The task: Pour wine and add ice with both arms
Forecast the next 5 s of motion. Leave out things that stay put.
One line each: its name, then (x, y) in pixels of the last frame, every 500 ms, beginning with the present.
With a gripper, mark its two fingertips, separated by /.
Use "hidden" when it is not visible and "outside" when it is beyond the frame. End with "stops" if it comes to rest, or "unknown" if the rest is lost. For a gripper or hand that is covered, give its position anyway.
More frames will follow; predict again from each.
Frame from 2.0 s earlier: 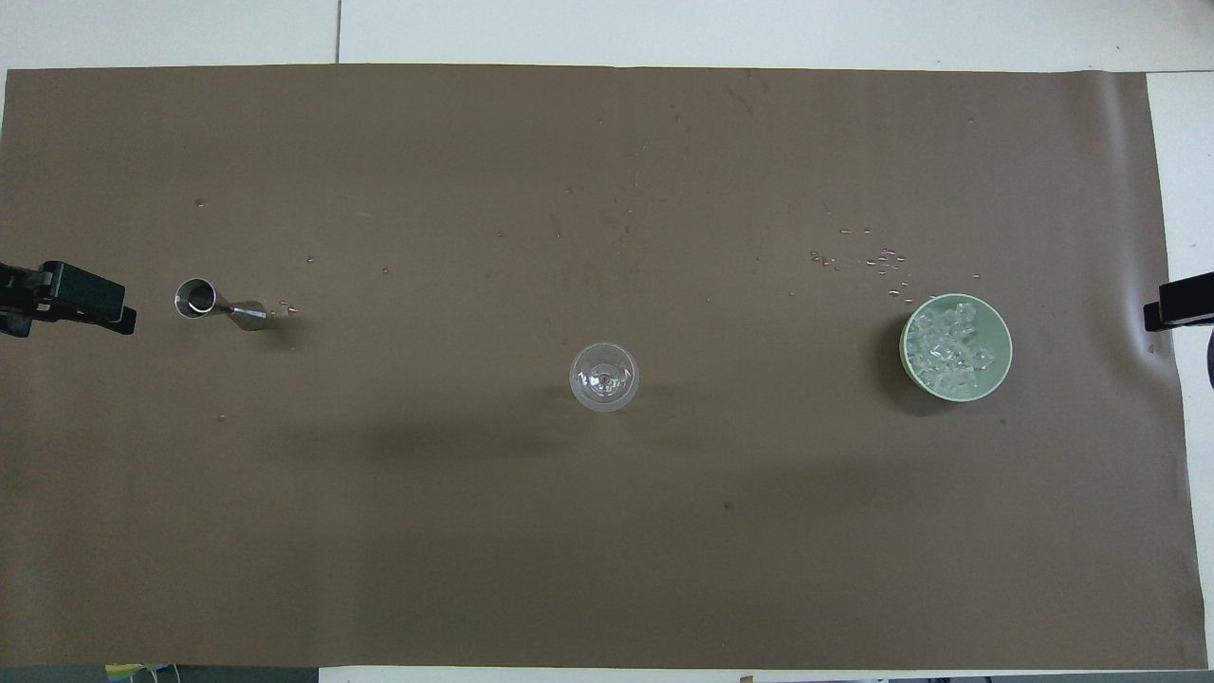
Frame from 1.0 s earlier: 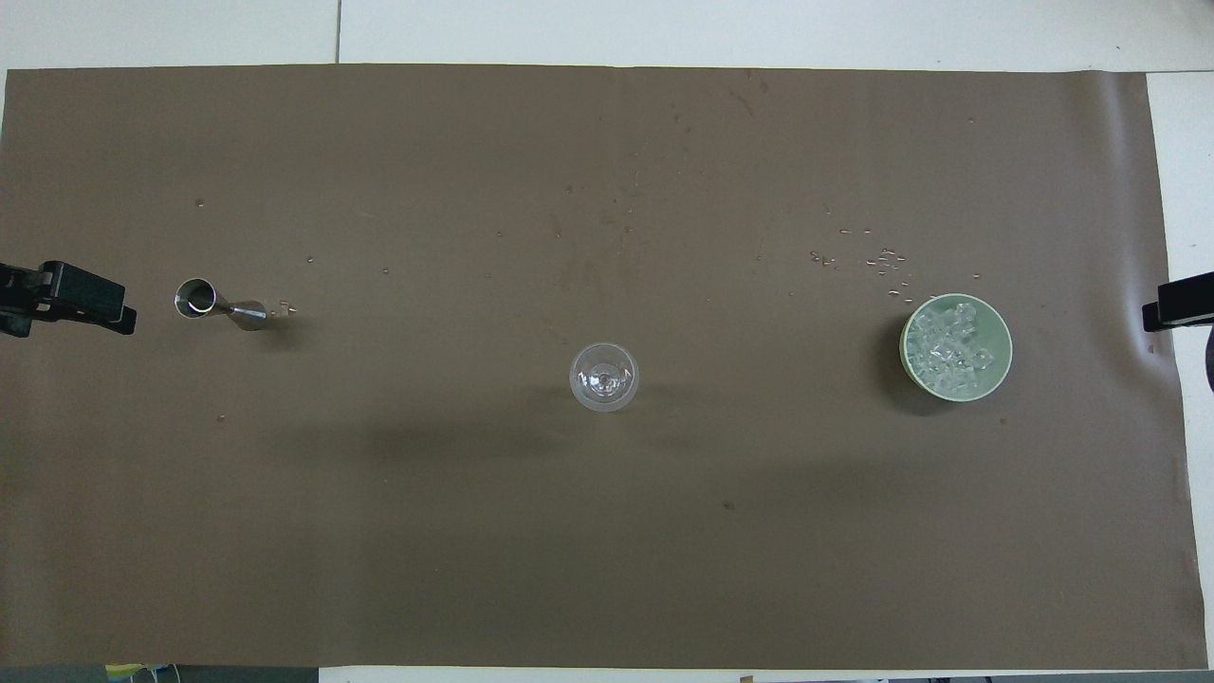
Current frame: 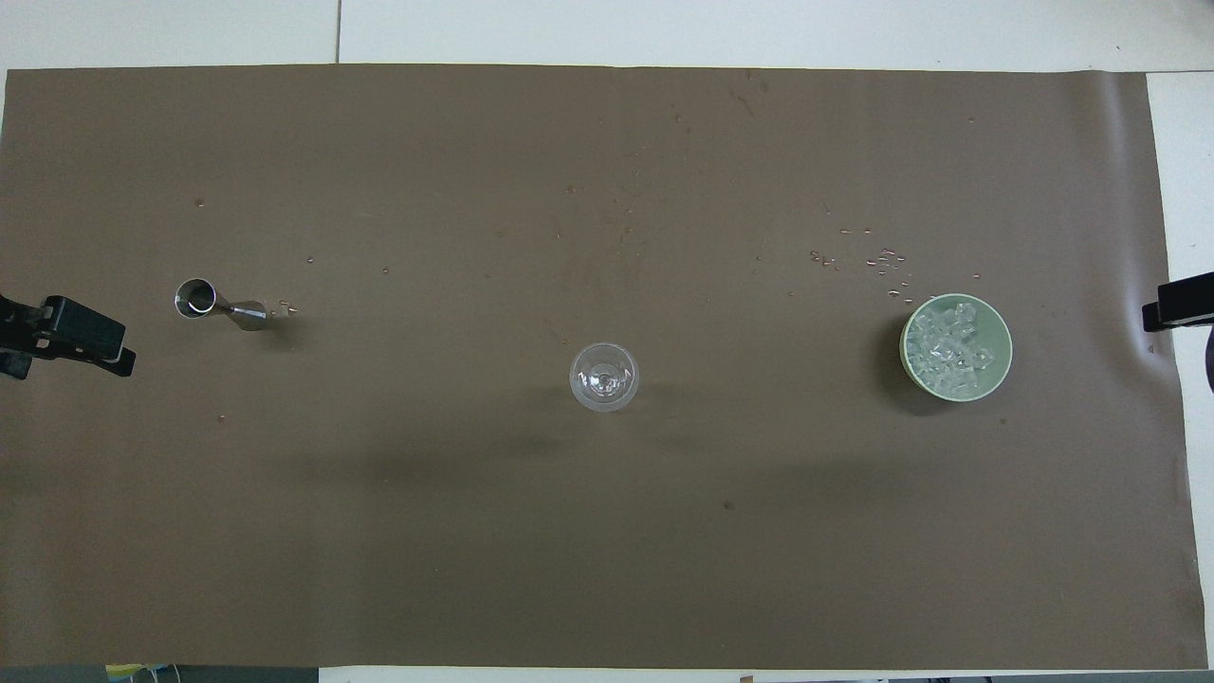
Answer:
robot's left gripper: (122, 364)/(24, 369) (119, 350)/(21, 355) (127, 307)/(30, 313) (158, 255)/(85, 311) (126, 207)/(98, 285) (124, 217)/(114, 287) (145, 234)/(138, 300) (165, 260)/(161, 325) (191, 285)/(202, 347) (198, 295)/(226, 353) (205, 292)/(237, 346)

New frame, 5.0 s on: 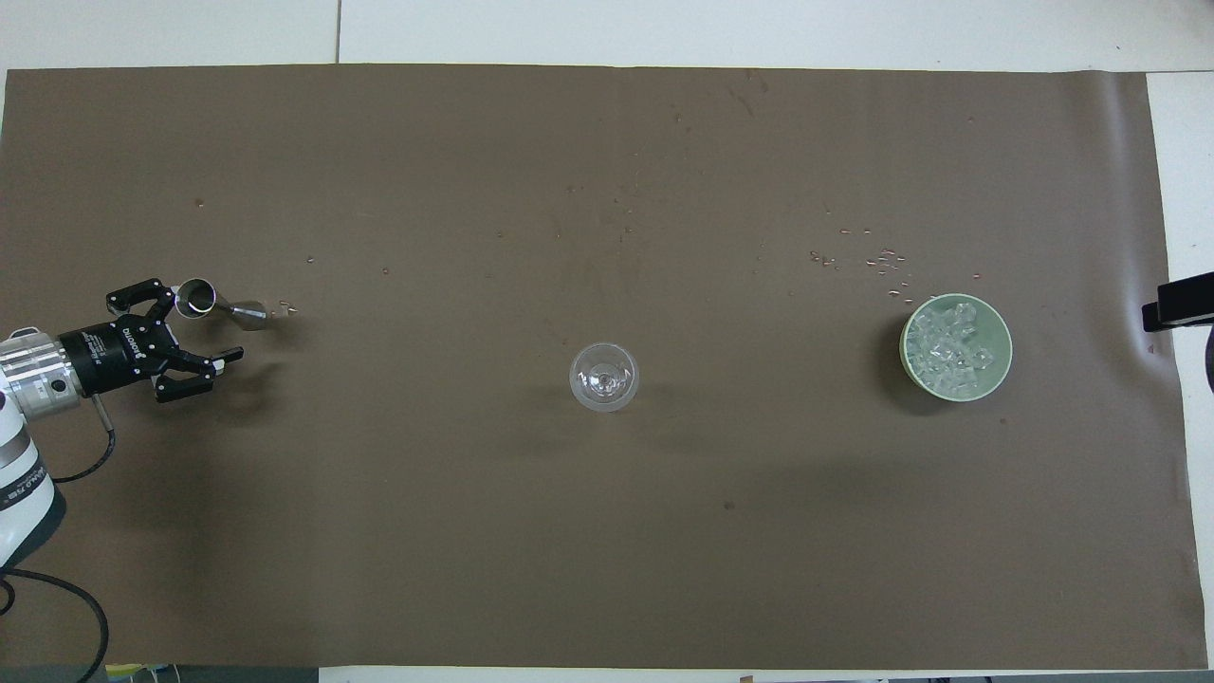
steel jigger: (218, 305) (218, 305) (218, 305) (218, 303) (213, 294) (223, 273) (282, 273) (395, 310) (488, 343) (525, 351) (546, 357)
robot's left gripper: (205, 292)/(237, 347) (211, 285)/(245, 339) (219, 287)/(247, 331) (226, 292)/(240, 313) (223, 291)/(232, 304) (218, 260)/(228, 274) (291, 263)/(299, 281) (405, 302)/(412, 322) (482, 338)/(487, 359) (515, 342)/(519, 362) (530, 343)/(532, 363)

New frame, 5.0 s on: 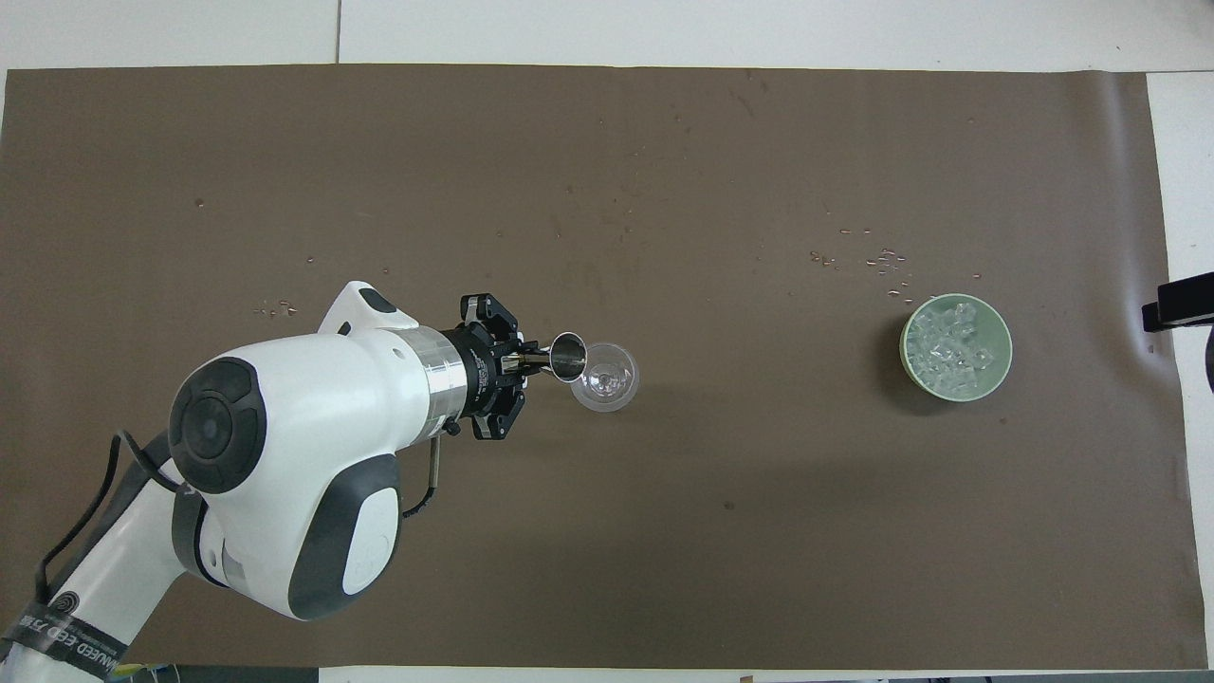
steel jigger: (546, 357) (546, 366) (543, 366) (549, 360) (548, 341) (548, 340) (549, 340) (554, 346) (523, 307) (354, 246) (251, 259)
robot's left gripper: (530, 343)/(532, 363) (528, 349)/(527, 369) (526, 345)/(523, 364) (524, 333)/(520, 352) (541, 328)/(533, 346) (547, 328)/(537, 345) (549, 331)/(540, 347) (540, 333)/(536, 352) (507, 295)/(508, 316) (341, 240)/(347, 259) (247, 256)/(253, 273)
robot's right gripper: outside/(1153, 319) outside/(1153, 319) outside/(1153, 319) outside/(1153, 319) outside/(1153, 319) outside/(1153, 319) outside/(1153, 319) outside/(1153, 319) outside/(1155, 319) (1205, 318)/(1102, 321) (1098, 328)/(1016, 345)

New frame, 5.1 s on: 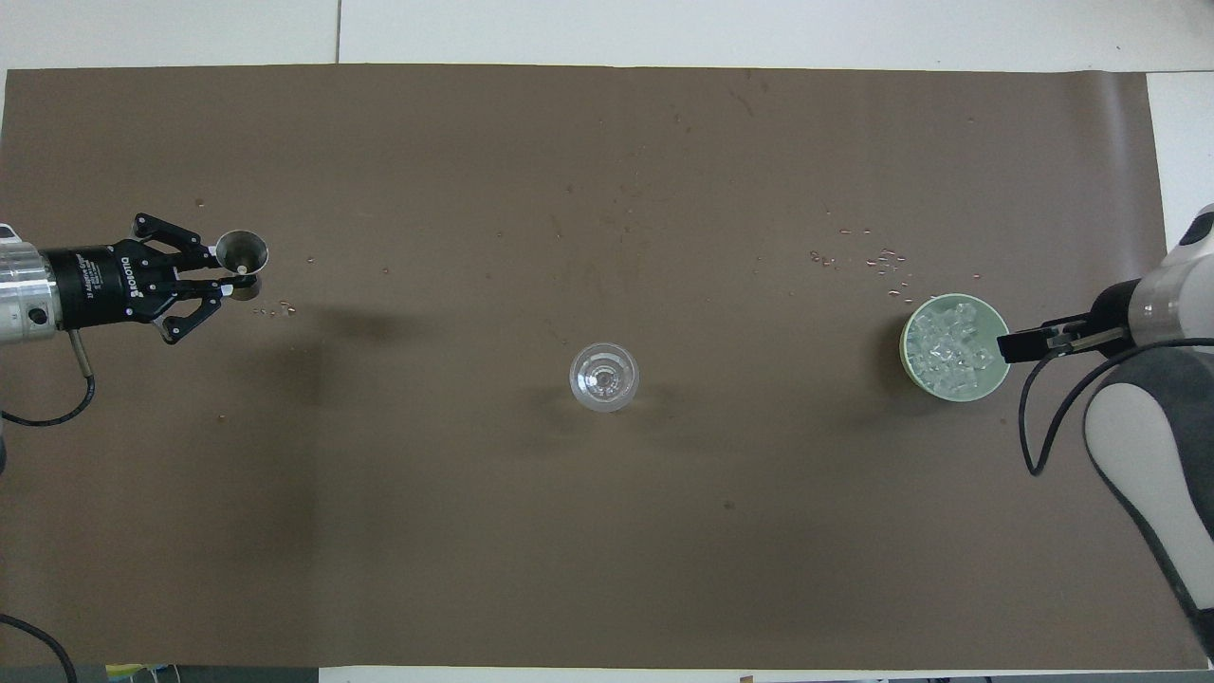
steel jigger: (241, 262) (226, 271) (220, 264) (219, 282) (200, 298) stops
robot's left gripper: (243, 259)/(249, 276) (231, 267)/(236, 283) (226, 259)/(233, 273) (224, 274)/(232, 286) (201, 290)/(211, 304) (176, 284)/(209, 343) (159, 308)/(168, 376) (89, 249)/(67, 322) (147, 228)/(89, 290) (179, 270)/(93, 301) (144, 309)/(44, 321)
robot's right gripper: (1082, 324)/(1002, 344) (996, 324)/(943, 352) (978, 330)/(934, 356) (960, 331)/(921, 354) (959, 332)/(922, 354) (954, 333)/(925, 351) (947, 337)/(931, 347) (962, 319)/(945, 330) (857, 274)/(834, 280) (686, 304)/(660, 304) (620, 343)/(595, 342)

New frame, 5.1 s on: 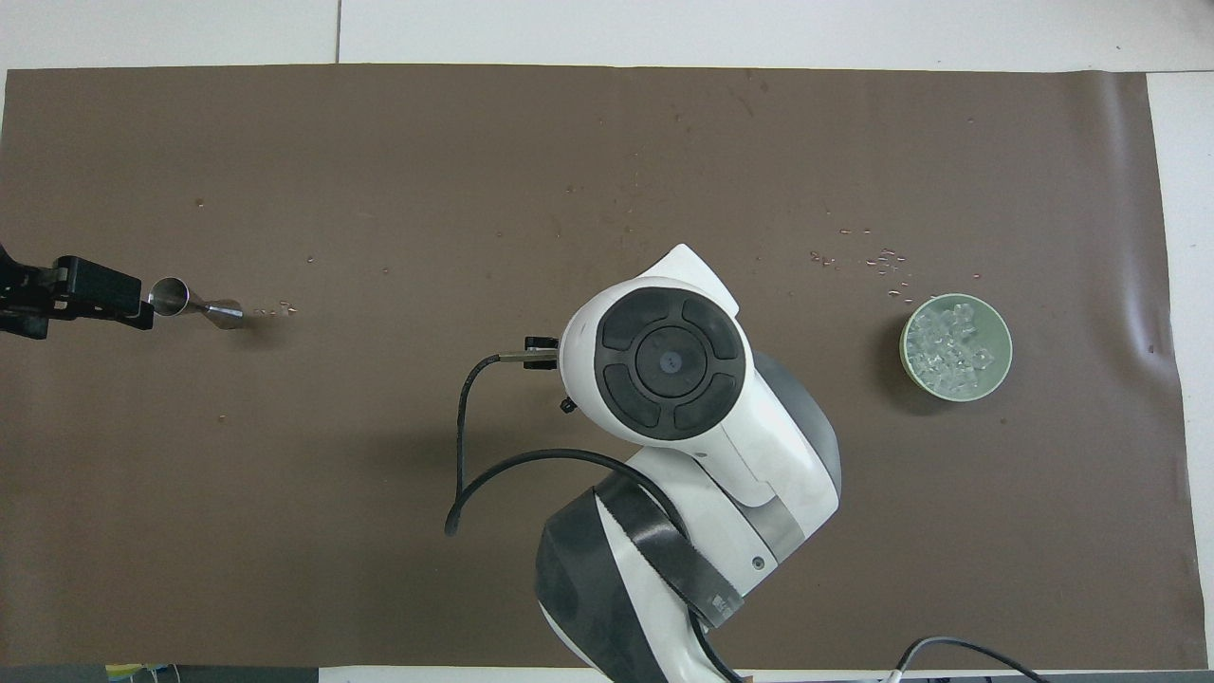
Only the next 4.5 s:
robot's right gripper: (608, 354)/(583, 353) (615, 370)/(591, 369) (622, 365)/(583, 363) (756, 314)/(692, 301) (1010, 288)/(913, 271) (1188, 323)/(1083, 311) outside/(1142, 331) outside/(1147, 319) outside/(1115, 324) outside/(1113, 325)

